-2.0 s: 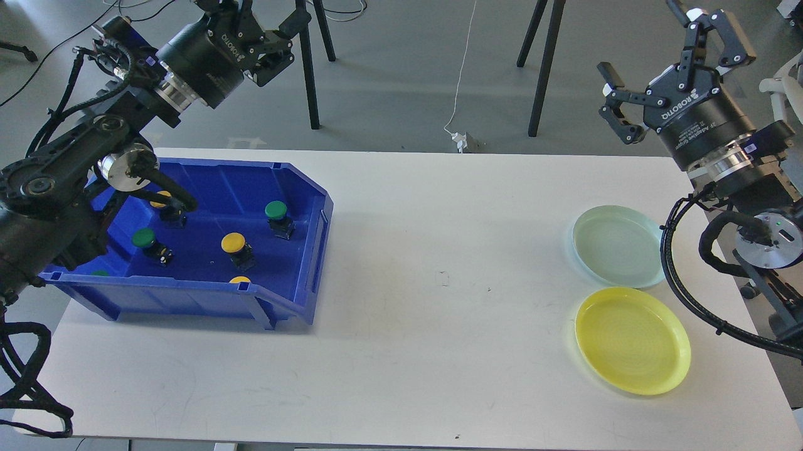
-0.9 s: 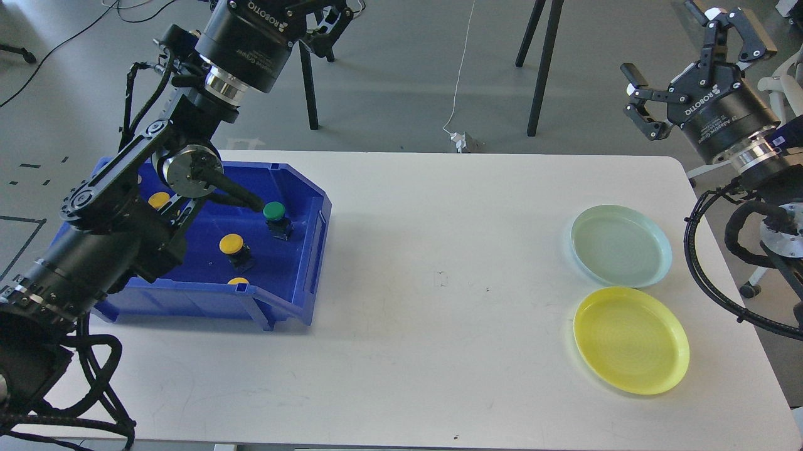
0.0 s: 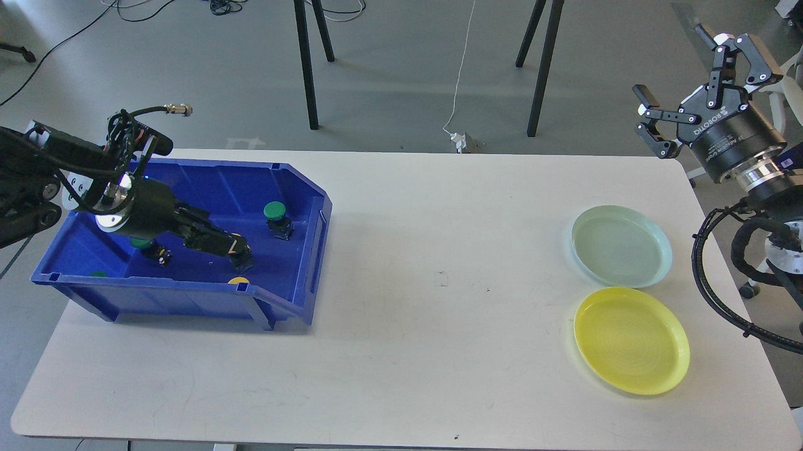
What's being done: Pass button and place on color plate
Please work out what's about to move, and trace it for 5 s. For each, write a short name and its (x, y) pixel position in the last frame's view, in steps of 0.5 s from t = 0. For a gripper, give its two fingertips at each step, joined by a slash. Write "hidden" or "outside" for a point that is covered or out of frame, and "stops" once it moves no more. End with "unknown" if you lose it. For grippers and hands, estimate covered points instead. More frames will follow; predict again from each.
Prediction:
yellow push button: (236, 249) (236, 249) (236, 249) (239, 249) (243, 244) (248, 239) (257, 172) (373, 67) (435, 68) stops
robot's left gripper: (235, 242)/(199, 218) (235, 244)/(199, 223) (241, 247)/(205, 229) (248, 249)/(221, 237) (247, 252)/(223, 241) (234, 247)/(231, 246) (249, 143)/(246, 143) (355, 64)/(354, 67) (423, 71)/(422, 74) (420, 71)/(420, 74) (417, 66)/(417, 70)
robot's right gripper: (698, 28)/(639, 83) (695, 45)/(638, 98) (698, 51)/(642, 103) (698, 61)/(644, 113) (697, 70)/(643, 121) (697, 71)/(644, 121) (706, 71)/(651, 121) (686, 64)/(632, 118) (595, 79)/(560, 132) (515, 46)/(484, 101) (474, 37)/(451, 92)

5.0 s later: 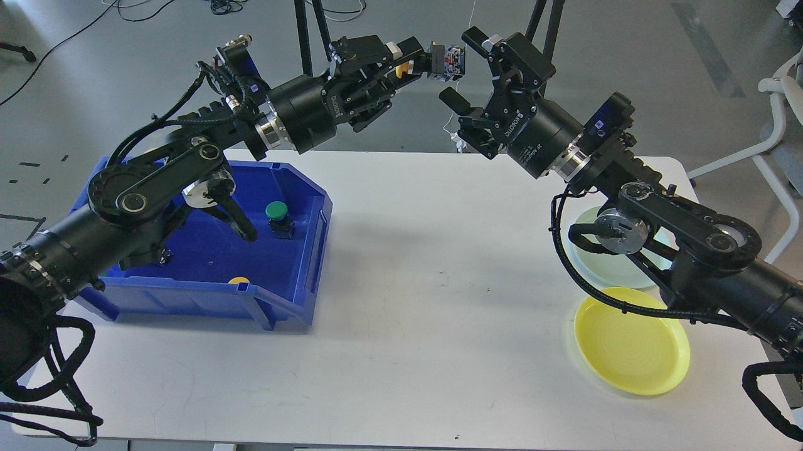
yellow push button: (430, 63) (428, 63) (424, 59) (418, 60) (418, 76) (536, 153) (665, 289) (656, 326) (646, 350) (646, 362) (646, 362)
robot's left gripper: (417, 66)/(416, 70) (415, 65)/(414, 69) (411, 62)/(410, 66) (403, 60)/(403, 65) (386, 31)/(389, 81) (345, 9)/(363, 66) outside/(295, 31) outside/(254, 34) (269, 103)/(241, 117) (197, 222)/(156, 208) (175, 230)/(131, 214)
robot's right gripper: (468, 36)/(446, 91) (446, 21)/(428, 72) (449, 30)/(437, 67) (430, 51)/(428, 57) (429, 62)/(429, 64) (582, 112)/(581, 114) (687, 304)/(687, 307) (678, 310)/(684, 340) (681, 259)/(678, 297) (747, 151)/(707, 197) (739, 162)/(700, 207)

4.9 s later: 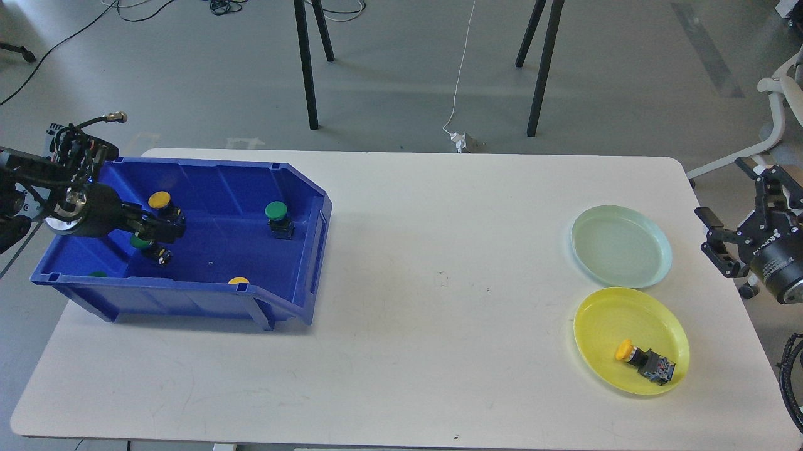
robot's left gripper: (173, 231)/(130, 214) (175, 232)/(131, 217) (168, 243)/(123, 226) (166, 242)/(120, 225) (164, 247)/(118, 230) (163, 253)/(120, 237) (166, 255)/(125, 240) (167, 253)/(137, 241) (159, 250)/(131, 239) (143, 250)/(137, 248) (146, 243)/(143, 241)
robot's right gripper: (740, 161)/(701, 207) (736, 163)/(697, 208) (735, 165)/(696, 211) (732, 172)/(693, 217) (731, 174)/(693, 219) (730, 174)/(691, 219) (730, 174)/(691, 219) (730, 176)/(691, 221) stops

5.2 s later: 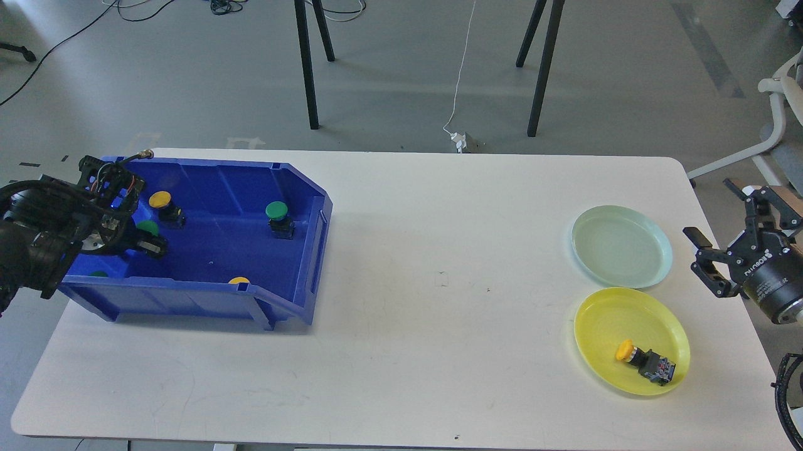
green push button: (152, 238) (176, 246) (239, 177) (356, 107) (396, 113) (395, 111) (394, 109) (391, 108) (393, 107) (517, 152) (641, 222)
robot's left gripper: (145, 242)/(142, 241) (172, 250)/(169, 249) (234, 181)/(231, 180) (376, 117)/(375, 119) (393, 123)/(393, 126) (391, 120)/(391, 124) (392, 119)/(391, 123) (389, 117)/(388, 122) (382, 100)/(378, 138) (379, 95)/(377, 138) (379, 89)/(379, 134)
robot's right gripper: (728, 182)/(689, 226) (727, 183)/(688, 227) (725, 184)/(686, 229) (667, 134)/(630, 184) (517, 104)/(494, 155) (431, 83)/(412, 135) (412, 78)/(398, 119) (395, 109)/(394, 114) (405, 103)/(405, 105) (522, 113)/(522, 113) (665, 231)/(666, 237)

